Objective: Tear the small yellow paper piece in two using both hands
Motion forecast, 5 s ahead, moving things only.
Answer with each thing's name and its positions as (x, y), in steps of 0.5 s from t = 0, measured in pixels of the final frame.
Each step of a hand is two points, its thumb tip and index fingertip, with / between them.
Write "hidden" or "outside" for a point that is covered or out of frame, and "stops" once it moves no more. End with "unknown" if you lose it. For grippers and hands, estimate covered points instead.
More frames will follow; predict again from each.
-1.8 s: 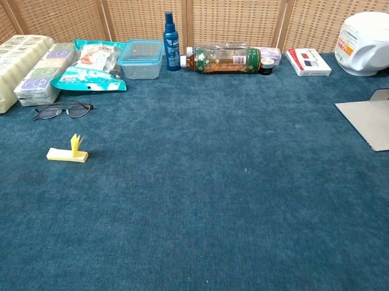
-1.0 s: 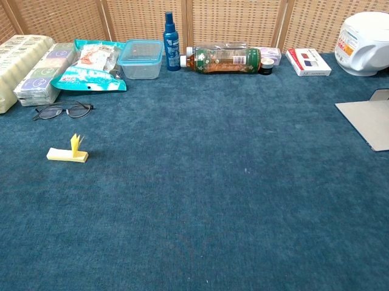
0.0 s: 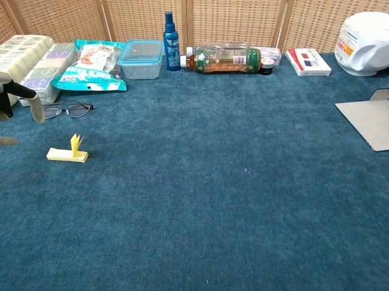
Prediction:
yellow sticky note pad: (67, 155) (67, 155) (67, 155) (67, 155) (67, 155) (66, 156) (60, 143) (70, 119) (103, 106) (138, 101) (153, 100)
thin yellow paper strip: (77, 148) (77, 148) (77, 148) (77, 148) (77, 148) (74, 149) (67, 137) (76, 113) (109, 99) (146, 94) (163, 92)
left robot hand: (17, 142)/(40, 121) (32, 152)/(50, 135) (47, 156)/(61, 143) (53, 158)/(65, 146) (54, 159)/(64, 148) (54, 159)/(62, 149) (47, 146)/(55, 136) (56, 121)/(67, 107) (88, 106)/(101, 92) (122, 99)/(134, 90) (137, 97)/(149, 90)
right robot hand: outside outside outside outside outside outside outside (372, 69)/(380, 49) (343, 81)/(341, 41) (302, 99)/(286, 40) (285, 105)/(269, 72)

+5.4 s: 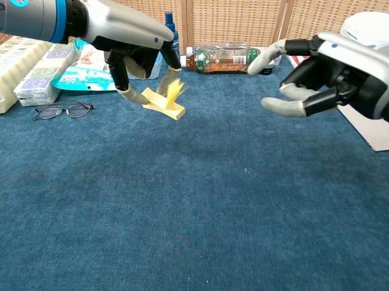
yellow sticky note pad: (163, 104) (174, 110) (178, 113) (180, 116) (184, 117) (185, 118) (186, 118) (187, 119) (188, 120) (184, 120) (178, 121)
thin yellow paper strip: (174, 98) (186, 102) (189, 106) (191, 108) (195, 109) (197, 110) (198, 111) (200, 113) (201, 113) (201, 112) (202, 110)
left robot hand: (148, 102)/(159, 94) (157, 107)/(170, 100) (161, 112)/(174, 104) (163, 114)/(176, 106) (167, 115)/(180, 107) (169, 116)/(181, 108) (169, 116)/(182, 108) (171, 117)/(183, 109) (172, 118)/(184, 110) (169, 120)/(180, 111) (163, 123)/(175, 114)
right robot hand: (263, 102)/(250, 72) (235, 104)/(222, 74) (220, 107)/(208, 81) (213, 107)/(201, 87) (208, 109)/(196, 90) (205, 108)/(196, 93) (203, 108)/(198, 98) (203, 108)/(201, 101) (203, 108)/(203, 103) (205, 108)/(205, 104) (208, 108)/(208, 104)

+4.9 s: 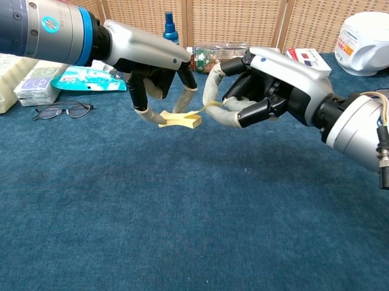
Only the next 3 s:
yellow sticky note pad: (180, 120) (168, 125) (161, 122) (157, 113) (170, 140) stops
thin yellow paper strip: (201, 110) (209, 114) (225, 142) (245, 184) (249, 192) stops
left robot hand: (165, 122)/(176, 113) (153, 125)/(165, 117) (146, 121)/(157, 113) (143, 113)/(152, 104) (138, 106)/(163, 90) (114, 90)/(146, 61) outside
right robot hand: (207, 109)/(207, 104) (214, 106)/(214, 102) (230, 105)/(224, 98) (252, 103)/(235, 93) (265, 100)/(246, 88) (282, 103)/(262, 90) (310, 105)/(291, 88)

